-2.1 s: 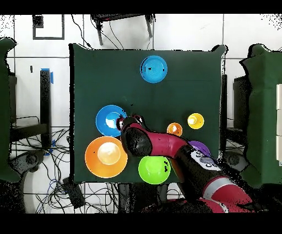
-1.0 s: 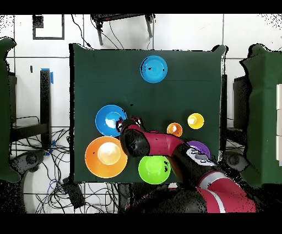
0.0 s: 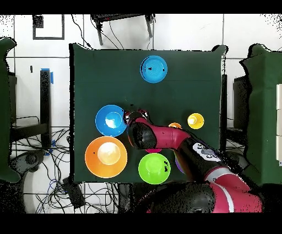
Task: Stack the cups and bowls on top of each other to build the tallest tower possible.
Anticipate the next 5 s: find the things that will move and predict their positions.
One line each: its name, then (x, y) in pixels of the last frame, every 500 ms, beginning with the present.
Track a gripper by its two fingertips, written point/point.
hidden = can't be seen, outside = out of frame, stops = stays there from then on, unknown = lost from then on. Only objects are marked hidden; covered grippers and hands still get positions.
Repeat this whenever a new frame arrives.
gripper: (129, 110)/(137, 108) (129, 113)/(136, 111) (130, 113)/(138, 111) (135, 108)/(144, 106) (128, 109)/(136, 107) (118, 113)/(127, 110) (117, 116)/(125, 113) (118, 117)/(126, 115) (118, 118)/(126, 116) (123, 117)/(130, 115) (126, 119)/(134, 117)

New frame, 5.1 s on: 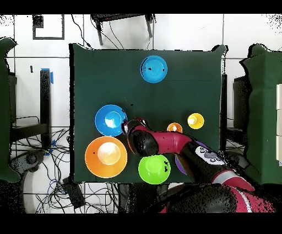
large blue bowl: (111, 121) (113, 120) (115, 119) (115, 119) (115, 119) (114, 119) (114, 119) (113, 119) (114, 120) (116, 120) (104, 113)
gripper: (126, 120)/(134, 118) (125, 125)/(132, 123) (125, 126)/(132, 123) (125, 126)/(132, 123) (125, 125)/(132, 123) (125, 123)/(133, 121) (124, 120)/(131, 117) (126, 118)/(126, 118) (129, 118)/(129, 118) (130, 112)/(130, 112) (116, 106)/(116, 106)

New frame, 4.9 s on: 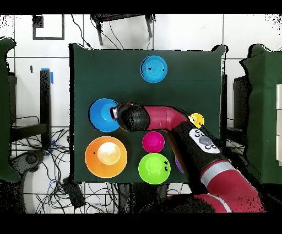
large blue bowl: (106, 115) (95, 105) (95, 91) (103, 76) (107, 65) (116, 55) (129, 48) (136, 45) (136, 44) (133, 40) (127, 32)
gripper: (120, 108)/(120, 108) (107, 101)/(107, 101) (110, 88)/(110, 88) (123, 71)/(123, 71) (126, 65)/(126, 65) (133, 54)/(133, 54) (148, 47)/(148, 47) (155, 44)/(155, 44) (153, 43)/(153, 43) (149, 37)/(149, 37) (143, 28)/(143, 28)

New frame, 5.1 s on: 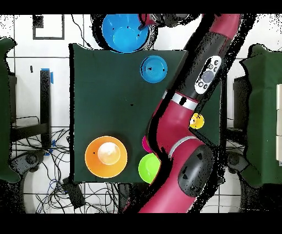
large blue bowl: (125, 30) (126, 29) (134, 29) (139, 27) (140, 26) (143, 25) (147, 24) (150, 26) (154, 29) (157, 32) (158, 35)
gripper: (141, 26)/(141, 26) (141, 21)/(141, 21) (149, 17)/(149, 17) (153, 14)/(153, 14) (152, 12)/(152, 12) (156, 8)/(156, 8) (158, 6)/(158, 6) (161, 9)/(161, 9) (166, 13)/(166, 13) (168, 16)/(168, 16) (169, 20)/(169, 20)

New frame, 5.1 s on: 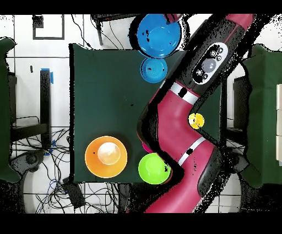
large blue bowl: (159, 35) (157, 38) (156, 41) (155, 42) (154, 43) (153, 43) (154, 42) (156, 41) (156, 42) (155, 41) (156, 39)
gripper: (169, 21)/(169, 21) (168, 26)/(168, 26) (166, 29)/(166, 29) (165, 30)/(165, 30) (163, 32)/(163, 32) (162, 31)/(162, 31) (163, 30)/(163, 30) (164, 28)/(164, 28) (163, 28)/(163, 28) (161, 27)/(161, 27) (161, 26)/(161, 26)

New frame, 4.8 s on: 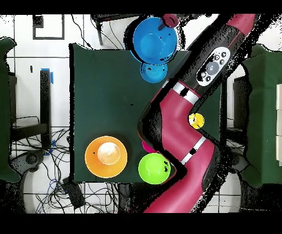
large blue bowl: (155, 41) (157, 37) (159, 33) (160, 33) (160, 33) (160, 33) (160, 33) (160, 35) (161, 37) (161, 40) (162, 45)
gripper: (160, 27)/(160, 27) (164, 22)/(164, 22) (167, 16)/(167, 16) (167, 16)/(167, 16) (167, 16)/(167, 16) (168, 16)/(168, 16) (167, 17)/(167, 17) (167, 19)/(167, 19) (168, 23)/(168, 23) (168, 25)/(168, 25) (168, 31)/(168, 31)

